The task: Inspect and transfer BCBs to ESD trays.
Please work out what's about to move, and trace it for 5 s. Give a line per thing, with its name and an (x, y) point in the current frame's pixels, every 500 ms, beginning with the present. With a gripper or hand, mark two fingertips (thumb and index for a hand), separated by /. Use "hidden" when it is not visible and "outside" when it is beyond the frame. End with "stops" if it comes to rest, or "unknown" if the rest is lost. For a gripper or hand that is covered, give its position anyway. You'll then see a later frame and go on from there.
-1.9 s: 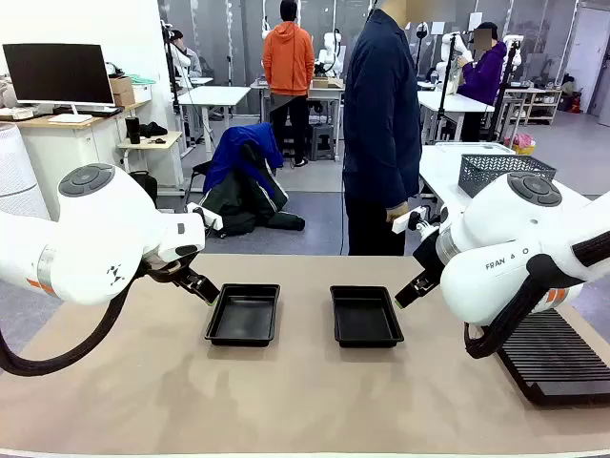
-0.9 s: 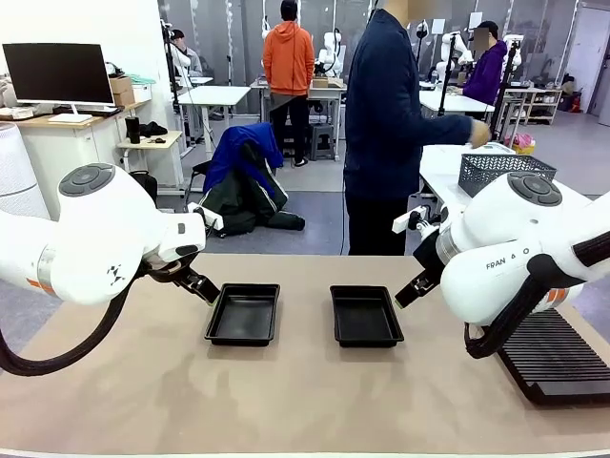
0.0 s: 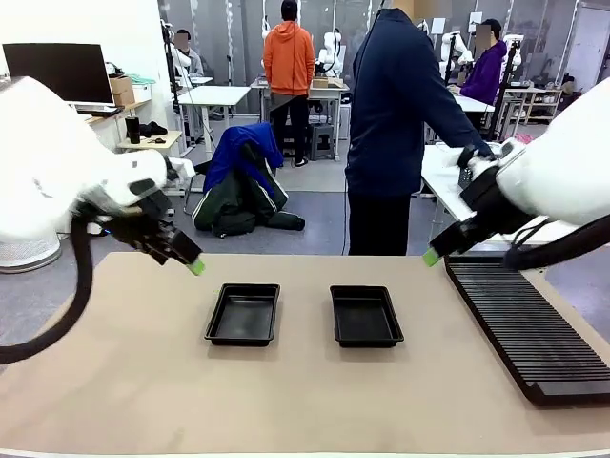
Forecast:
green circuit board: hidden hidden (510, 158) (486, 122) (479, 120) (480, 119) (481, 118) (481, 118) (479, 124) (482, 124) (485, 124)
hand on the left: (498, 172)/(501, 177) (506, 165)/(511, 167) (515, 158)/(521, 156) (493, 116)/(497, 122) (483, 116)/(488, 122) (475, 120)/(479, 126) (467, 124)/(470, 129) (462, 126)/(465, 131) (474, 123)/(478, 127) (485, 122)/(489, 126) (487, 125)/(491, 129)
hand on the right: outside outside outside (488, 111)/(496, 108) outside outside outside (474, 118)/(490, 114) (471, 121)/(481, 121) stops
robot's left gripper: (198, 272)/(165, 261) (121, 230)/(90, 232) (60, 176)/(34, 196) (22, 138)/outside (11, 128)/outside (10, 127)/outside outside outside outside outside outside
robot's right gripper: (460, 249)/(430, 259) (536, 204)/(512, 194) outside/(593, 160) outside outside outside outside outside stops

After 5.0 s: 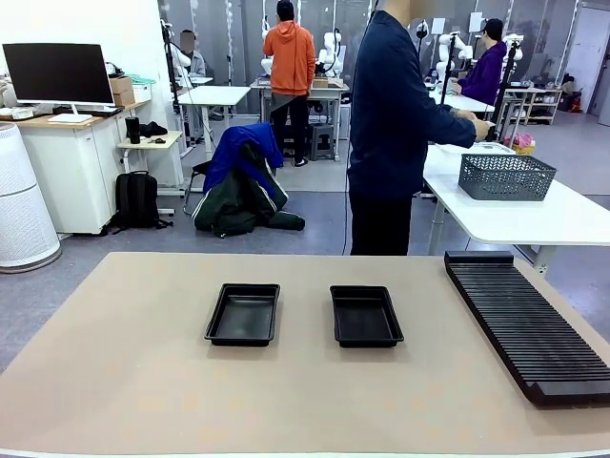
green circuit board: (485, 124) (486, 127) (485, 131) (486, 121) (490, 113) (489, 114) (477, 116) (437, 141) (431, 167) (478, 212) (502, 254)
hand on the left: (487, 125)/(491, 129) (488, 126)/(494, 128) (486, 130)/(492, 133) (491, 119)/(492, 125) (493, 116)/(490, 123) (492, 118)/(488, 124) (482, 113)/(479, 122) (438, 141)/(440, 152) (408, 158)/(411, 173) (349, 201)/(348, 209) (319, 230)/(314, 233)
hand on the right: (471, 119)/(479, 120) (471, 121)/(479, 122) outside outside outside outside outside (440, 133)/(447, 136) (435, 155)/(440, 159) (482, 198)/(490, 202) (508, 240)/(517, 244)

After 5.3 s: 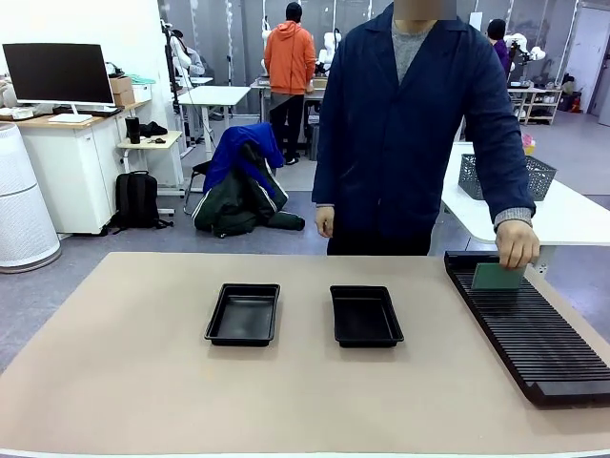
hand on the left: (326, 234)/(321, 236) (320, 237)/(315, 241) (317, 241)/(311, 246) (317, 244)/(312, 251) (340, 244)/(334, 251) (390, 221)/(386, 229) (457, 183)/(457, 189) (500, 162)/(504, 166) (501, 173)/(507, 176) (506, 147)/(511, 151) (510, 121)/(514, 126)
hand on the right: (504, 263)/(513, 268) (480, 251)/(487, 255) (448, 232)/(454, 236) (421, 215)/(425, 218) (415, 202)/(418, 206) (411, 196)/(416, 200) outside outside outside outside outside
robot's right gripper: outside outside outside outside outside outside/(598, 174) (574, 202)/(554, 218) (540, 217)/(535, 243) (515, 234)/(523, 263) (506, 246)/(521, 271) (505, 255)/(520, 280)

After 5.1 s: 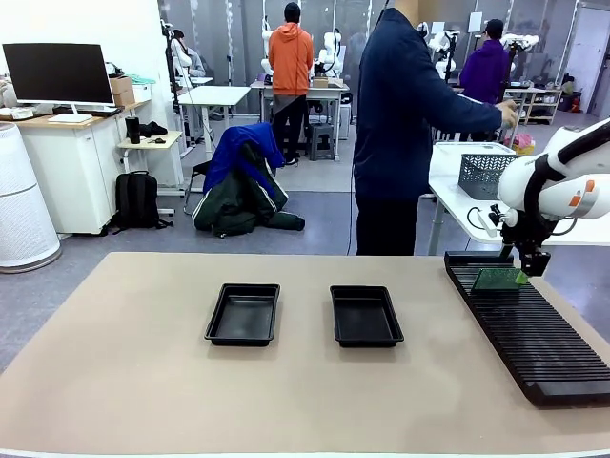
green circuit board: (507, 122) (494, 116) (493, 115) (497, 115) (497, 115) (493, 119) (487, 127) (490, 123) (495, 117) (494, 120) (496, 122)
hand on the left: (511, 115)/(515, 121) (498, 110)/(502, 116) (485, 120)/(487, 126) (466, 136)/(466, 143) (468, 133)/(469, 140) (471, 131)/(472, 137) (474, 129)/(475, 134) (487, 122)/(488, 127) (497, 118)/(499, 123) stops
hand on the right: outside (489, 102)/(498, 102) (487, 108)/(502, 104) (483, 117)/(507, 108) (484, 116)/(507, 109) (482, 119)/(501, 115) (477, 125)/(490, 124) (478, 120)/(488, 120) stops
robot's right gripper: (504, 257)/(520, 281) (500, 260)/(515, 283) (502, 266)/(515, 284) (503, 268)/(514, 284) (504, 270)/(514, 282) (505, 272)/(513, 282) (504, 274)/(509, 281) stops

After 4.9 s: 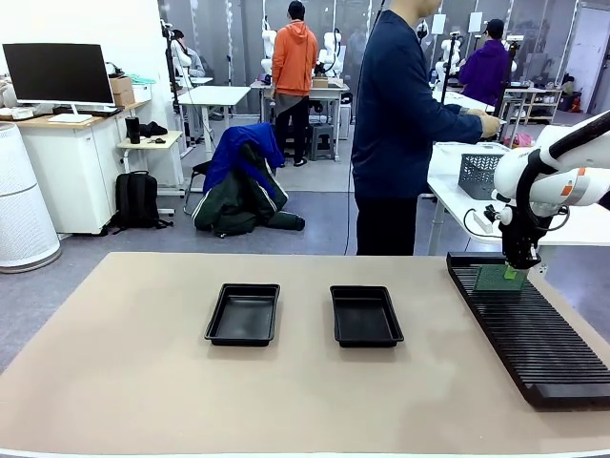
green circuit board: (501, 278) (513, 265) (546, 232) (575, 199) (604, 161) (608, 149) (608, 146) (585, 150) (507, 152) (418, 156) (343, 178)
green circuit board: (496, 121) (498, 127) (497, 126) (496, 122) (494, 122) (482, 117) (470, 121) (465, 145) hidden hidden hidden
hand on the left: (497, 121)/(498, 127) (497, 126)/(499, 132) (497, 126)/(499, 131) (496, 124)/(495, 130) (495, 124)/(491, 131) (481, 119)/(482, 128) (463, 117)/(468, 127) (445, 140)/(448, 149) (429, 160)/(431, 169) (427, 161)/(427, 169) (453, 152)/(452, 160)
hand on the right: (480, 116)/(490, 117) outside outside outside outside outside (461, 123)/(472, 120) (466, 152)/(474, 154) (464, 156)/(471, 157) outside outside
robot's right gripper: (508, 277)/(509, 277) (517, 265)/(517, 266) (556, 232)/(556, 232) (584, 203)/(585, 203) outside outside outside outside (521, 149)/(521, 149) (418, 152)/(417, 151) (337, 173)/(336, 172)

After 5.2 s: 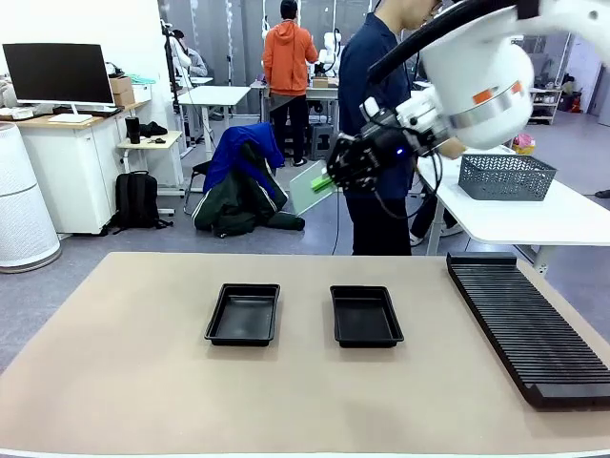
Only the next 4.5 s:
green circuit board: (313, 187) (280, 221) (255, 252) (235, 281) (235, 301) (234, 310) (234, 314) (234, 316) stops
robot's right gripper: (316, 187)/(315, 186) (279, 223)/(278, 222) (249, 256)/(249, 255) (239, 279)/(238, 278) (239, 297)/(238, 296) (238, 306)/(237, 305) (238, 309)/(237, 309) stops

